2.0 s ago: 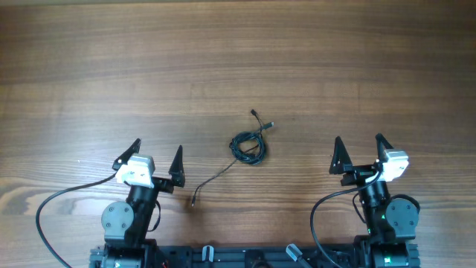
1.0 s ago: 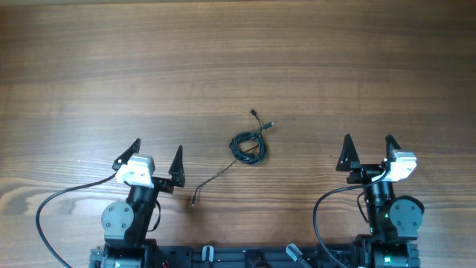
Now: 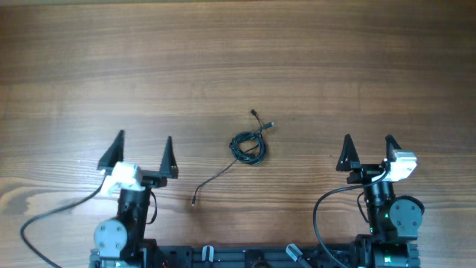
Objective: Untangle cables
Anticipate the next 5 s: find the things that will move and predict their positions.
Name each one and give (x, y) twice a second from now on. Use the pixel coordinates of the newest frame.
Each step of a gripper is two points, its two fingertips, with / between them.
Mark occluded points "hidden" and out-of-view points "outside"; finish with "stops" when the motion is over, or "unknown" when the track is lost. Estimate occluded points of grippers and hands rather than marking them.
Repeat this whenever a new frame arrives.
tangled black cable bundle: (248, 148) (248, 148) (248, 148) (248, 148) (248, 148) (248, 148) (248, 149) (249, 151) (250, 154) (251, 152) (247, 132)
robot's left gripper: (123, 130)/(168, 136) (97, 128)/(149, 132) (170, 122)/(205, 153) (162, 92)/(199, 111) (140, 63)/(177, 65) (187, 68)/(227, 72) (216, 106)/(244, 111) (228, 134)/(241, 139) (222, 133)/(239, 139) (237, 146)/(245, 150) (233, 128)/(233, 128)

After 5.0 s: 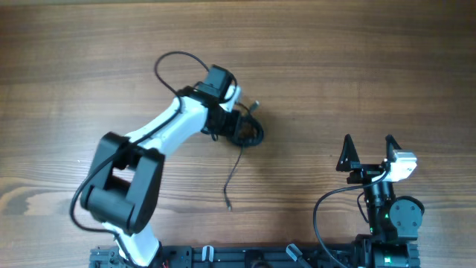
tangled black cable bundle: (247, 132) (239, 115) (252, 119) (262, 116) (266, 102) (269, 88) (282, 93) (289, 109) (280, 98) (273, 82) (255, 65)
robot's left gripper: (233, 128)/(233, 128) (216, 104)/(216, 104) (237, 115)/(237, 115) (246, 97)/(246, 97) (245, 97)/(245, 97) (239, 90)/(239, 90) (272, 93)/(272, 93) (269, 105)/(269, 105) (266, 113)/(266, 113) (278, 98)/(278, 98) (246, 77)/(246, 76)
robot's right gripper: (348, 136)/(386, 136) (355, 133)/(372, 140) (341, 134)/(347, 151) (298, 123)/(307, 129) (271, 123)/(271, 123) (277, 98)/(278, 98) (284, 100)/(284, 100) (300, 69)/(300, 69) (293, 77)/(294, 77) (273, 95)/(290, 87) (263, 113)/(287, 102)

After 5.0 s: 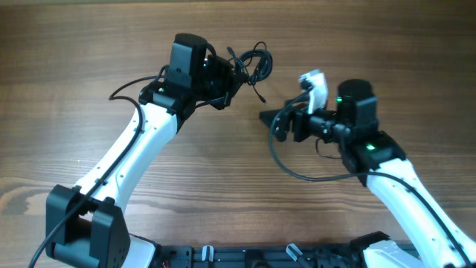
tangled black cable bundle: (255, 65) (258, 69) (270, 69) (277, 103) (278, 110) (273, 103) (275, 113) (266, 127) (264, 139) (266, 135) (266, 114)
robot's left gripper: (246, 77)/(246, 76) (247, 77)/(247, 76) (254, 73)/(254, 73) (260, 101)/(260, 101) (269, 109)/(269, 109) (254, 99)/(254, 99) (264, 119)/(264, 119) (248, 124)/(248, 124) (258, 141)/(259, 142) (258, 138)/(258, 138) (254, 118)/(254, 118)
robot's right gripper: (263, 113)/(287, 102) (283, 110)/(283, 110) (301, 101)/(319, 104) (302, 86)/(310, 87) (303, 83)/(305, 94) (297, 93)/(297, 128) (288, 67)/(288, 77) (284, 92)/(293, 108) (268, 107)/(274, 114) (273, 116)/(277, 118) (275, 102)/(275, 102)

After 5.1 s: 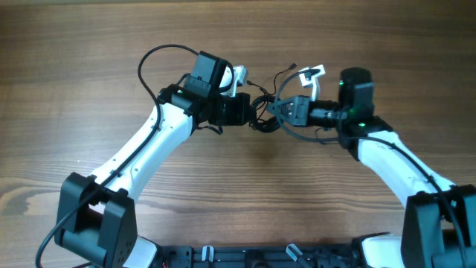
tangled black cable bundle: (266, 111) (275, 103) (267, 77) (277, 80) (292, 92) (313, 117) (314, 117) (308, 118) (291, 111) (288, 100) (282, 98)
robot's left gripper: (255, 114)/(255, 114) (273, 113)/(273, 113) (266, 74)/(266, 74) (280, 81)/(280, 81) (284, 92)/(284, 92) (270, 96)/(283, 81) (260, 94)/(279, 82) (255, 94)/(277, 80) (259, 98)/(277, 96) (275, 104)/(286, 105) (275, 95)/(276, 95)
robot's right gripper: (268, 108)/(269, 108) (271, 92)/(291, 100) (285, 104)/(304, 111) (274, 90)/(284, 97) (318, 99)/(318, 99) (301, 99)/(317, 108) (326, 117)/(344, 131) (329, 124)/(329, 125) (305, 101)/(305, 101) (304, 103)/(305, 103) (291, 110)/(307, 114)

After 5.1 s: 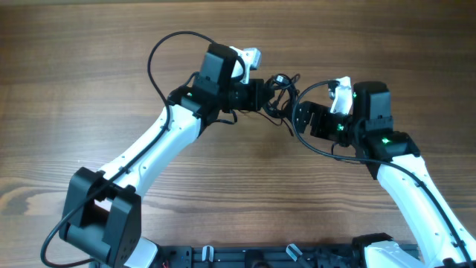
tangled black cable bundle: (280, 98) (269, 92) (270, 95) (269, 91) (271, 92) (268, 88) (265, 88) (272, 95) (280, 101) (275, 95) (269, 89)
robot's left gripper: (272, 93)/(272, 93) (260, 89)/(260, 89) (262, 91)/(262, 91) (261, 87)/(261, 87) (264, 88)/(264, 88) (259, 85)/(259, 85) (259, 88)/(259, 88) (265, 92)/(265, 92) (277, 102)/(277, 102) (264, 88)/(264, 88) (263, 88)/(263, 88)
robot's right gripper: (287, 112)/(312, 119) (307, 90)/(332, 107) (288, 95)/(304, 95) (281, 93)/(282, 85) (280, 76)/(280, 76) (292, 79)/(301, 82) (291, 87)/(291, 74) (291, 79)/(293, 68) (292, 74)/(300, 86) (309, 89)/(311, 86) (295, 94)/(294, 82)

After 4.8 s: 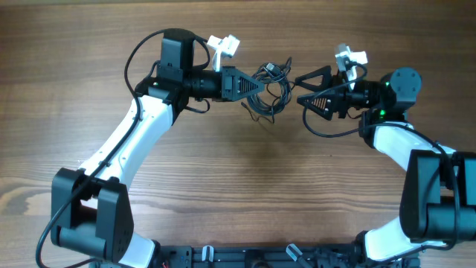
tangled black cable bundle: (270, 89) (268, 87) (266, 86) (265, 83) (266, 78) (266, 79) (272, 81) (276, 90) (273, 110) (271, 130) (268, 122)
robot's left gripper: (263, 87)/(263, 87) (262, 88)/(262, 88) (252, 83)/(252, 82) (258, 82)/(258, 82) (258, 75)/(258, 75) (259, 74)/(259, 74) (266, 78)/(266, 78) (268, 78)/(268, 78) (267, 118)/(267, 118) (268, 123)/(268, 123) (263, 110)/(267, 114)
robot's right gripper: (298, 100)/(296, 83) (287, 89)/(287, 87) (326, 89)/(327, 90) (289, 110)/(291, 102) (275, 93)/(283, 86) (288, 73)/(295, 67) (284, 71)/(296, 73) (349, 80)/(364, 96) (298, 100)/(300, 86) (278, 120)/(273, 105) (275, 112)/(275, 111)

